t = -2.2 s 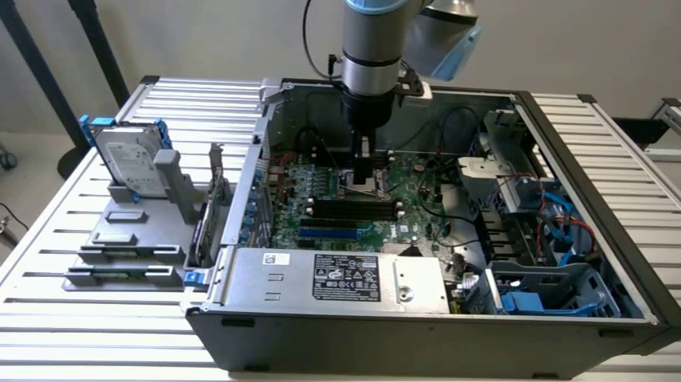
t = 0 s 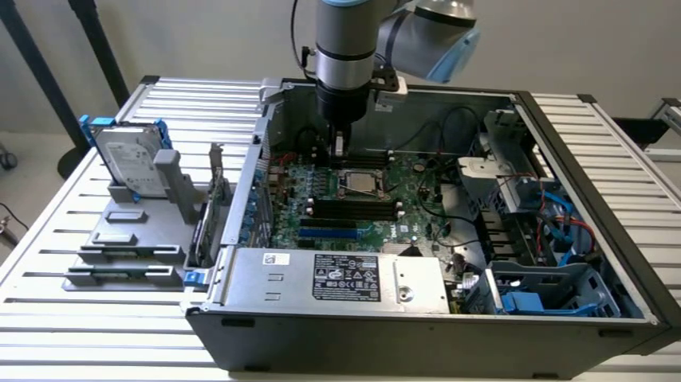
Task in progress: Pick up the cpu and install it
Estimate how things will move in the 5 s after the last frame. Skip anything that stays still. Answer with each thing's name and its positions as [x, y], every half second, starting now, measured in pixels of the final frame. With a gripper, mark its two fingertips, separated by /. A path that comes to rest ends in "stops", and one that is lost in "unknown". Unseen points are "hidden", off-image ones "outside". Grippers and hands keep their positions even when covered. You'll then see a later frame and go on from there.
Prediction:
gripper: [337, 167]/[337, 167] [337, 167]/[337, 167] [337, 167]/[337, 167] [342, 167]/[342, 167] [355, 167]/[355, 167] [369, 165]/[369, 165] [383, 163]/[383, 163] [398, 160]/[398, 160] [411, 160]/[411, 160] [423, 161]/[423, 160] [423, 163]/[423, 163]

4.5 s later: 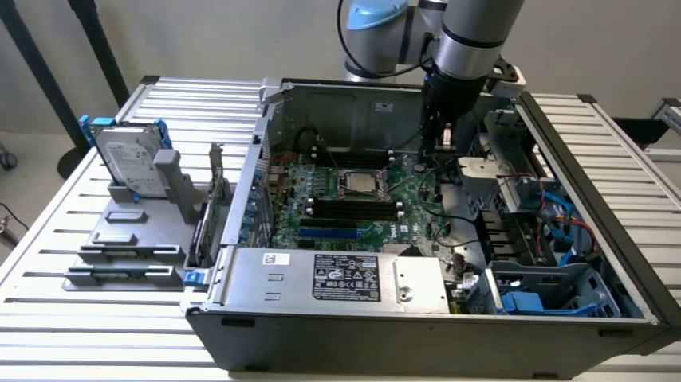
metal CPU socket retention frame: [397, 176] [397, 176] [397, 176] [397, 176] [394, 175] [388, 171] [379, 174] [369, 177] [365, 179] stops
gripper: [423, 161]/[423, 160] [423, 163]/[423, 163] [422, 166]/[422, 165] [421, 168]/[420, 167] [416, 167]/[416, 167] [409, 166]/[408, 166] [400, 165]/[400, 165] [388, 164]/[388, 164] [377, 163]/[377, 162] [367, 161]/[367, 161] [358, 160]/[358, 160]

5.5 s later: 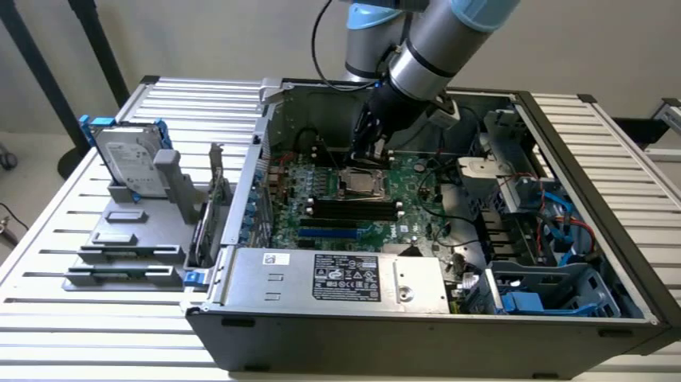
gripper: [350, 163]/[350, 163] [345, 167]/[345, 166] [342, 170]/[342, 170] [342, 174]/[342, 174] [341, 177]/[341, 177] [340, 180]/[340, 180] [340, 180]/[340, 180] [336, 175]/[336, 175] [326, 171]/[326, 171] stops

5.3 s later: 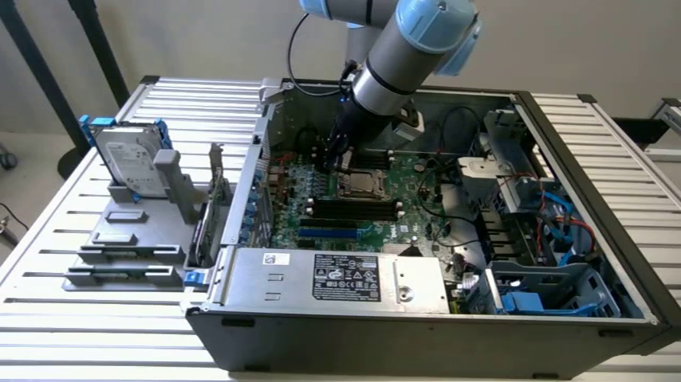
gripper: [324, 171]/[324, 170] [324, 171]/[324, 170] [323, 171]/[323, 170] [315, 168]/[315, 168] [312, 162]/[312, 161] [313, 158]/[313, 158] [315, 155]/[315, 155] [316, 152]/[316, 152] [315, 148]/[315, 148] [315, 144]/[315, 144] [316, 142]/[316, 142]

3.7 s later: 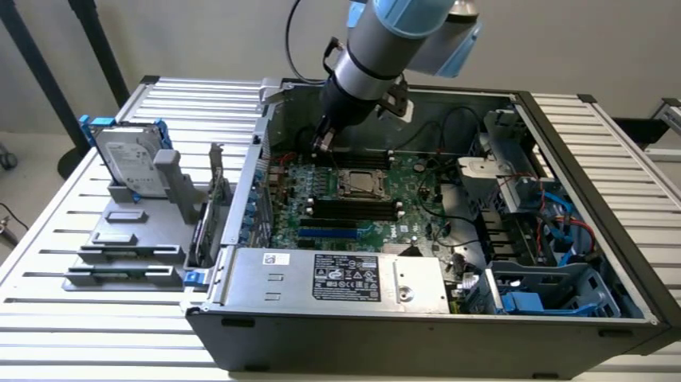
thin metal socket lever: [332, 158] [333, 158] [333, 158] [334, 157] [334, 157] [334, 157] [335, 156] [337, 156] [338, 156] [340, 156] [347, 158]
gripper: [316, 151]/[316, 151] [315, 146]/[315, 146] [315, 143]/[315, 142] [316, 142]/[316, 141] [318, 141]/[318, 141] [320, 142]/[320, 141] [322, 142]/[322, 142] [324, 142]/[325, 141] [328, 141]/[328, 141] [332, 142]/[333, 142] [338, 143]/[338, 142]

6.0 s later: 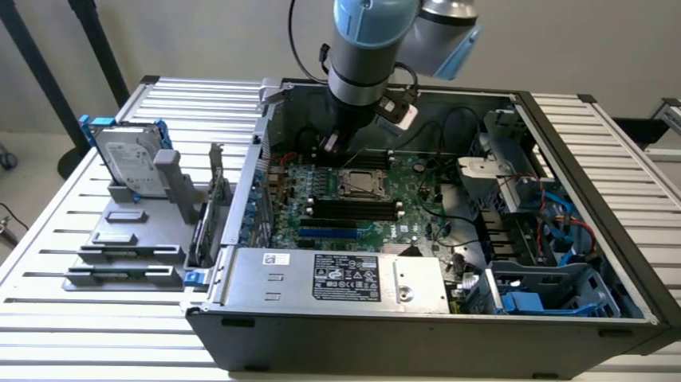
gripper: [342, 148]/[342, 148] [342, 153]/[342, 152] [341, 157]/[342, 156] [341, 160]/[342, 160] [342, 161]/[342, 161] [342, 161]/[343, 161] [344, 162]/[344, 162] stops

